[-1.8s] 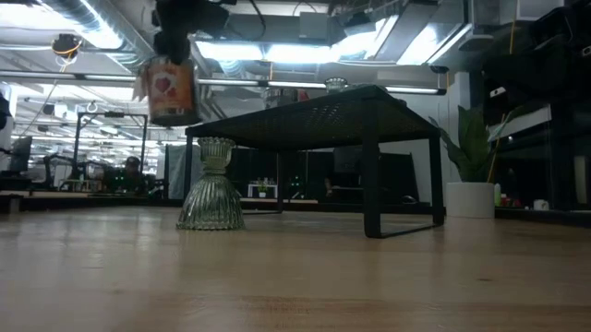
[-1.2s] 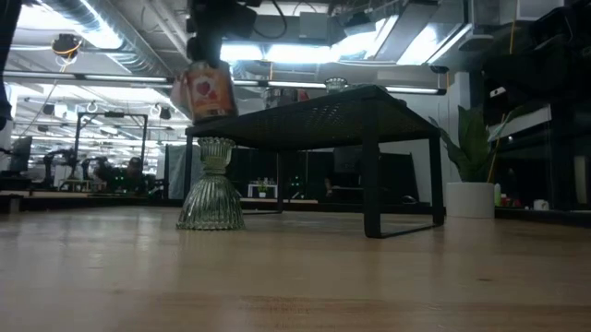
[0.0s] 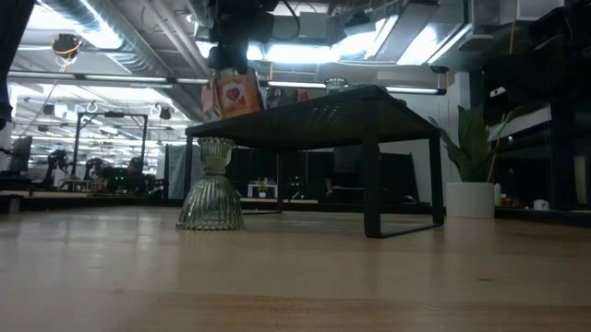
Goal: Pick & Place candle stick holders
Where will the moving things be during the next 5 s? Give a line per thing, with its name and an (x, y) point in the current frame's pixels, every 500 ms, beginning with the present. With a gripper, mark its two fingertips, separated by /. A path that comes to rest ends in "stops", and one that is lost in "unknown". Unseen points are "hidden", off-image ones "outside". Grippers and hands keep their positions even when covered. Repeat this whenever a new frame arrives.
robot's left gripper: (236, 92)/(242, 75) (234, 92)/(240, 74) (237, 92)/(242, 74) (239, 92)/(245, 73) (236, 82)/(241, 61) (221, 80)/(224, 68) (222, 76)/(223, 72) (209, 64)/(209, 64) (204, 37)/(204, 36) (180, 44)/(178, 42) (174, 25)/(172, 24)

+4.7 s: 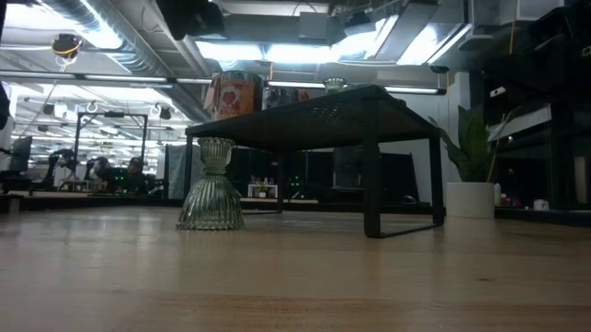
robot's left gripper: (178, 40)/(176, 39) (160, 13)/(160, 12) outside outside outside outside outside outside outside outside outside

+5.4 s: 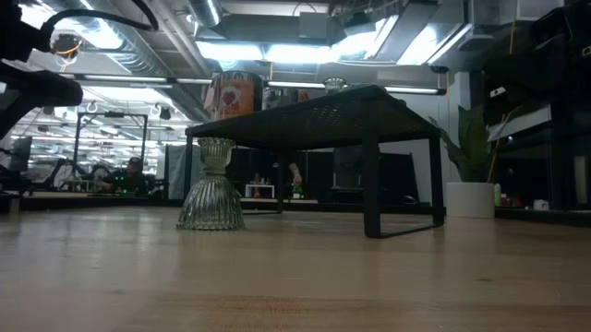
ribbed glass candlestick holder: hidden hidden hidden hidden hidden (2, 120) (85, 98) (167, 77) (226, 64) (249, 65) (272, 67)
robot's left gripper: outside outside outside outside outside outside (89, 46)/(56, 17) (165, 39)/(150, 15) (229, 53)/(223, 36) (261, 72)/(260, 59) (263, 74)/(262, 61)

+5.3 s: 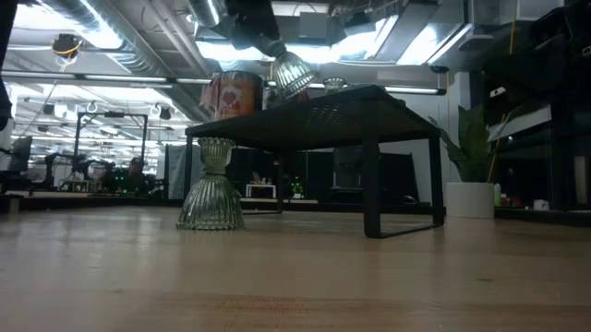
ribbed glass candlestick holder: (285, 67) (291, 70) (291, 79) (285, 84) (283, 87) (287, 90) (292, 91) stops
robot's left gripper: (275, 55)/(275, 41) (279, 50)/(280, 35) (284, 68)/(286, 53) (275, 75)/(276, 63) (275, 82)/(276, 70) (274, 84)/(275, 72) (274, 87)/(276, 74) (274, 85)/(275, 68) (261, 83)/(262, 64) (263, 74)/(260, 64) (267, 68)/(267, 68)

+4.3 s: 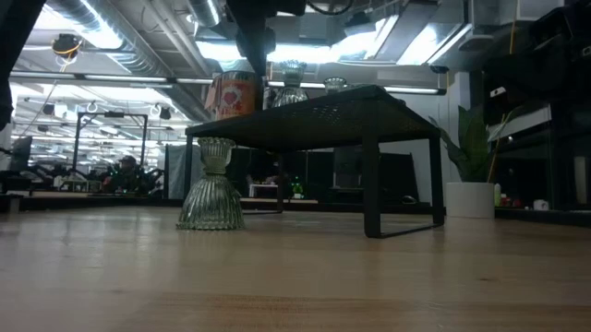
robot's left gripper: (262, 76)/(258, 60) (268, 70)/(266, 67) (270, 68)/(270, 68) (285, 72)/(285, 72) (296, 70)/(296, 70) (300, 66)/(300, 66) (330, 52)/(330, 52) (349, 50)/(349, 50) (343, 71)/(343, 71) (337, 79)/(337, 79) (334, 86)/(334, 86)

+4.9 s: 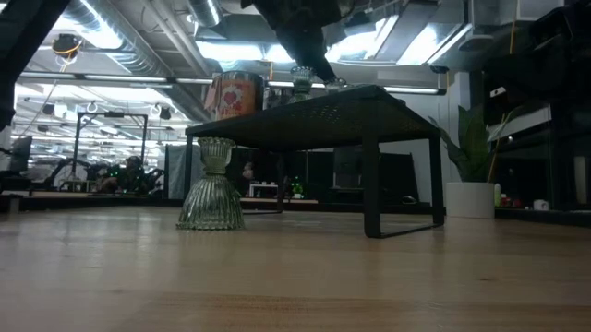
robot's left gripper: (335, 82)/(335, 82) (335, 89)/(335, 89) (335, 89)/(335, 89) (328, 65)/(328, 65) (307, 52)/(307, 52) (303, 65)/(303, 65) (304, 67)/(304, 67) (309, 78)/(309, 78) (309, 81)/(309, 81) (309, 80)/(309, 80) (312, 63)/(312, 63)

